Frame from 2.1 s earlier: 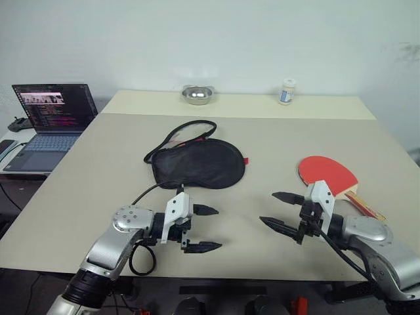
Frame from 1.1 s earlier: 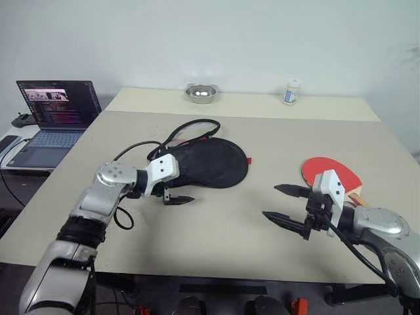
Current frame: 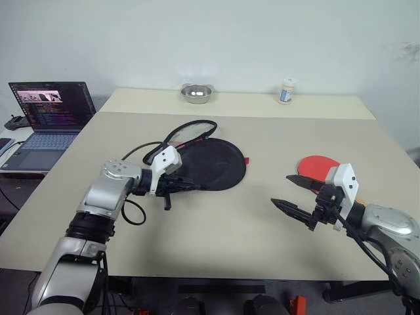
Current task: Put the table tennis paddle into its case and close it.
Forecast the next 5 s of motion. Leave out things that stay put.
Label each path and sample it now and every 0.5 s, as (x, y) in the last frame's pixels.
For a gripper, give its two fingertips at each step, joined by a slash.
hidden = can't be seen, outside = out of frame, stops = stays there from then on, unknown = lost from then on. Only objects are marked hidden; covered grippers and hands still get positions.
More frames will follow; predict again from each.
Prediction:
red and black paddle case: (197, 158) (196, 158) (199, 159) (204, 160) (209, 161) (220, 161) (226, 171) (223, 183) (222, 184) (223, 184) (239, 185)
blue and white plush keychain: hidden hidden hidden hidden hidden (201, 159) (204, 167) (201, 173) (200, 174) (198, 173) (207, 171)
left gripper: (199, 179)/(206, 186) (195, 173)/(197, 194) (197, 181)/(196, 204) (207, 186)/(208, 200) (217, 191)/(220, 197) (250, 187)/(252, 192) (262, 179)/(265, 184) (244, 167)/(247, 174) (212, 169)/(214, 187) (207, 175)/(208, 196) (214, 180)/(213, 202)
right gripper: (285, 177)/(270, 199) (293, 181)/(278, 204) (293, 183)/(278, 206) (294, 185)/(280, 208) (295, 187)/(281, 210) (307, 190)/(294, 214) (314, 187)/(299, 207) (308, 182)/(289, 193) (282, 188)/(266, 195) (273, 187)/(262, 195) (286, 189)/(279, 195)

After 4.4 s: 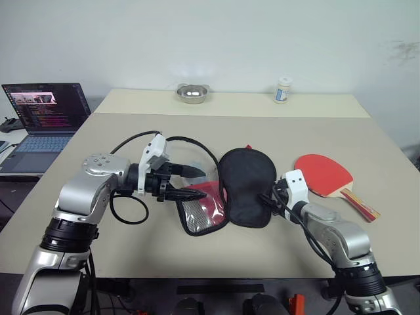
red and black paddle case: (220, 184) (236, 185) (251, 186) (252, 187) (252, 187) (252, 187) (251, 186) stops
red table tennis paddle: (330, 180) (329, 180) (327, 179) (328, 179) (328, 179) (328, 179) (329, 174) (320, 163) (288, 155) (275, 166) (274, 172)
blue and white plush keychain: (196, 174) (205, 172) (215, 169) stops
left gripper: (206, 175)/(207, 195) (213, 179)/(212, 201) (220, 184)/(217, 207) (223, 183)/(221, 206) (226, 182)/(224, 205) (229, 180)/(228, 203) (227, 181)/(226, 204) (224, 180)/(223, 203) (220, 177)/(220, 200) stops
right gripper: (270, 187)/(259, 195) (284, 189)/(276, 195) (297, 190)/(293, 195) (313, 191)/(306, 196) (332, 192)/(321, 198) (350, 194)/(336, 201) (346, 188)/(334, 192) (335, 181)/(325, 185) (298, 175)/(289, 180) (285, 185)/(276, 190) (283, 191)/(274, 196)

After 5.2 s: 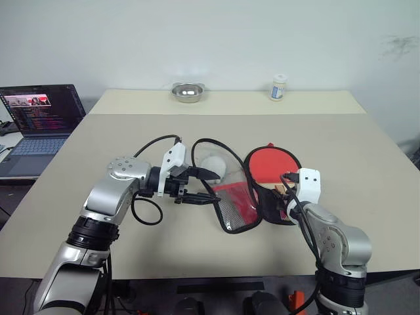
red and black paddle case: (249, 185) (252, 184) (256, 183) (269, 182) (274, 183) (279, 184) (275, 183) (270, 182) (262, 181) (251, 202) (246, 218)
red table tennis paddle: (274, 173) (276, 174) (278, 175) (281, 177) (280, 176) (279, 176) (275, 175) (269, 175) (262, 175) (250, 195) (245, 208)
blue and white plush keychain: (213, 168) (214, 168) (215, 168) (219, 167) (219, 167) (218, 167) (215, 168) (211, 169) (207, 169) (193, 175) (185, 179)
left gripper: (220, 178)/(221, 199) (223, 180)/(224, 196) (226, 183)/(227, 192) (241, 180)/(242, 184) (239, 178)/(240, 182) (238, 176)/(238, 180) (228, 180)/(229, 184) (219, 186)/(220, 189) (213, 194)/(213, 198) (208, 211)/(208, 215) (204, 222)/(204, 226)
right gripper: (283, 190)/(272, 194) (295, 189)/(284, 205) (308, 189)/(297, 216) (316, 190)/(307, 228) (320, 185)/(305, 210) (324, 179)/(304, 192) (310, 182)/(294, 190) (294, 185)/(284, 192) (276, 190)/(272, 194) (267, 210)/(264, 215) (264, 225)/(262, 229)

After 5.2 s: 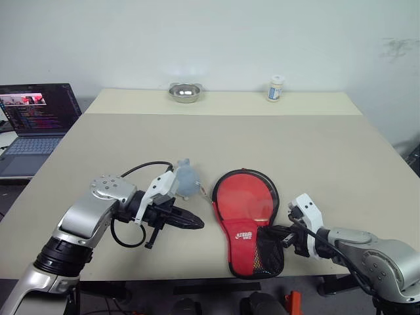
blue and white plush keychain: (186, 179) (186, 179) (186, 179) (187, 179) (188, 179) (190, 178) (205, 169) (196, 176) (188, 177) (189, 183) (195, 192)
left gripper: (204, 223)/(204, 227) (208, 222)/(207, 226) (202, 206)/(203, 214) (181, 176)/(190, 194) (184, 179)/(194, 196) (190, 180)/(200, 196) (188, 167)/(198, 178) (192, 165)/(191, 179) (172, 138)/(189, 149) (182, 164)/(192, 179) (194, 179)/(201, 200)
right gripper: (266, 227)/(264, 232) (289, 195)/(275, 213) (256, 183)/(241, 203) (240, 190)/(227, 211) (241, 187)/(228, 209) (238, 185)/(224, 205) (240, 187)/(224, 206) (237, 188)/(222, 207) stops

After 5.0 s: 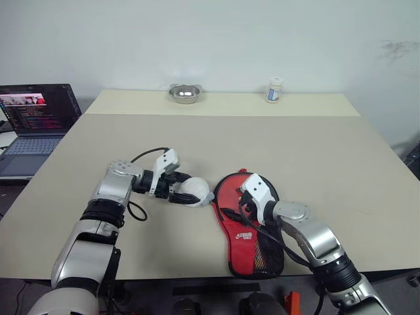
blue and white plush keychain: (195, 192) (198, 178) (216, 160) (246, 150) (281, 158) (286, 171) (282, 175) (284, 174) (282, 174) (283, 175) (291, 177)
left gripper: (194, 179)/(201, 200) (197, 172)/(204, 180) (216, 155)/(222, 161) (245, 145)/(250, 151) (280, 154)/(283, 161) (287, 165)/(294, 175) (281, 144)/(298, 160) (251, 126)/(264, 140) (255, 185)/(260, 209) (257, 185)/(262, 209) (260, 187)/(266, 211)
right gripper: (236, 190)/(220, 209) (236, 190)/(220, 209) (237, 190)/(221, 209) (238, 190)/(222, 210) (238, 194)/(223, 214) (238, 193)/(223, 214) (236, 191)/(220, 211) (262, 180)/(243, 201) (313, 165)/(291, 185) (289, 160)/(272, 170) (294, 165)/(281, 174)

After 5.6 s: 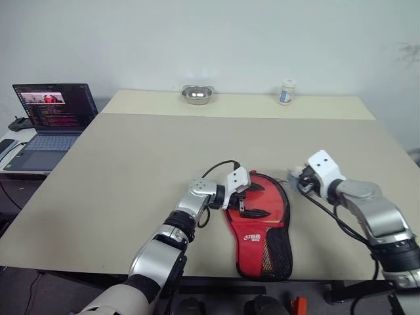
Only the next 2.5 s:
red and black paddle case: (259, 225) (266, 229) (266, 231) (268, 232) (268, 232) (263, 229)
red table tennis paddle: (258, 215) (264, 218) (265, 220) (266, 220) (266, 220) (261, 218)
blue and white plush keychain: (300, 179) (318, 230) (322, 275) (325, 296) (313, 307) (301, 303)
left gripper: (265, 189)/(271, 214) (271, 193)/(277, 218) (272, 197)/(278, 222) (273, 198)/(279, 222) (273, 198)/(279, 223) (261, 175)/(261, 201)
right gripper: (300, 171)/(292, 179) (324, 219)/(312, 231) (327, 266)/(316, 282) (331, 289)/(322, 307) (319, 262)/(317, 305) (307, 176)/(293, 198)

